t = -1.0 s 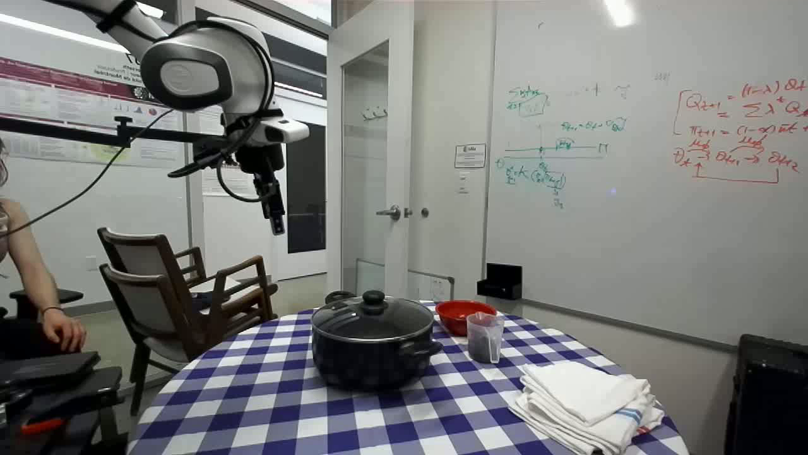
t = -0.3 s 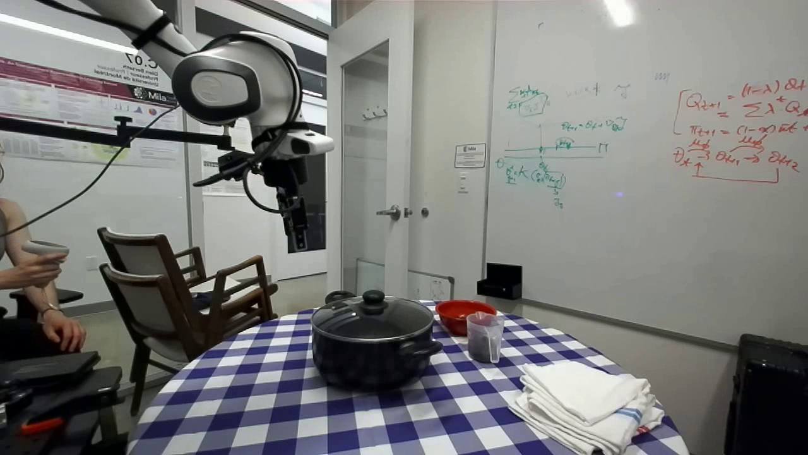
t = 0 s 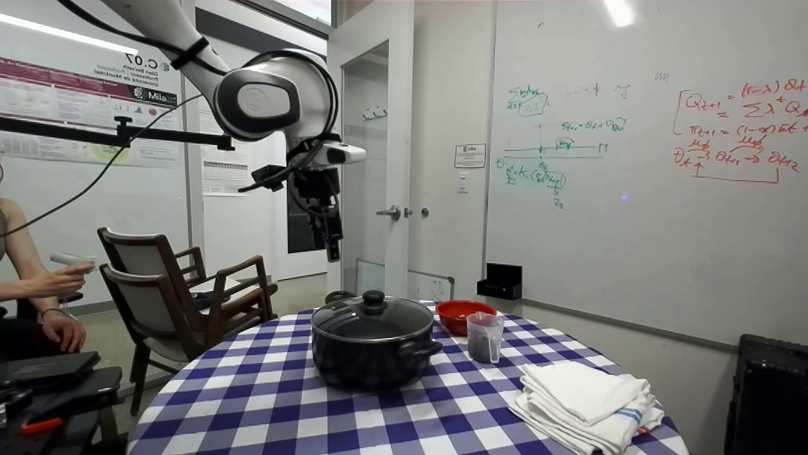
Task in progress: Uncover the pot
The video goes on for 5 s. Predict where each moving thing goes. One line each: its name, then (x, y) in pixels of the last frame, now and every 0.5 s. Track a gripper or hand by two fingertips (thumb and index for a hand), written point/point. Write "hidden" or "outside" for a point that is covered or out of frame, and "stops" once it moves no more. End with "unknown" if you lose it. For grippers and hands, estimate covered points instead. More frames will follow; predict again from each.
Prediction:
glass pot lid with black knob: (372, 317) (372, 317) (372, 317) (372, 317) (372, 317) (373, 315) (382, 286) (365, 251) (306, 274) (298, 355) (302, 403)
hand on the left: (91, 264)/(85, 279) (104, 276)/(96, 289) (105, 288)/(96, 300) (99, 296)/(90, 307) (91, 299)/(82, 311) (80, 276)/(74, 287) outside outside outside outside outside
gripper: (335, 262)/(321, 251) (372, 275)/(354, 267) (382, 286)/(364, 277) (385, 300)/(366, 289) (379, 313)/(363, 303) (377, 307)/(367, 300) (383, 280)/(372, 276) (381, 218)/(372, 218) (287, 252)/(295, 246) (261, 364)/(280, 341) (294, 405)/(309, 380)

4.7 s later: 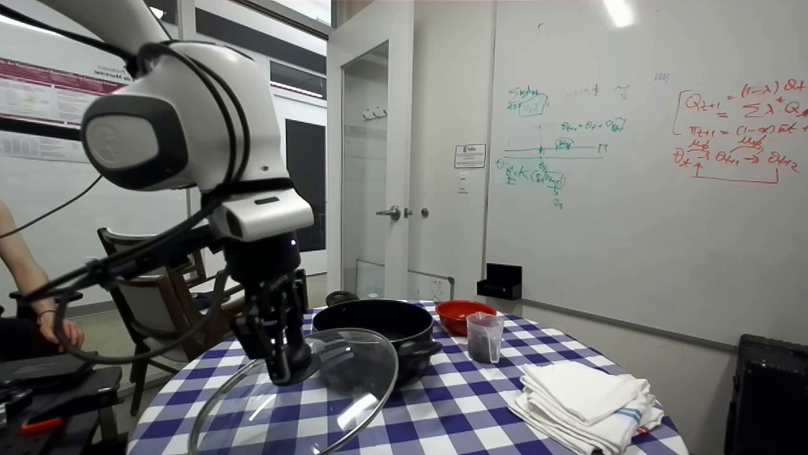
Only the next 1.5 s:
glass pot lid with black knob: (294, 393) (308, 412) (323, 432) (336, 450)
gripper: (283, 379)/(299, 356) (300, 436)/(316, 409) outside/(335, 431) outside/(339, 416)

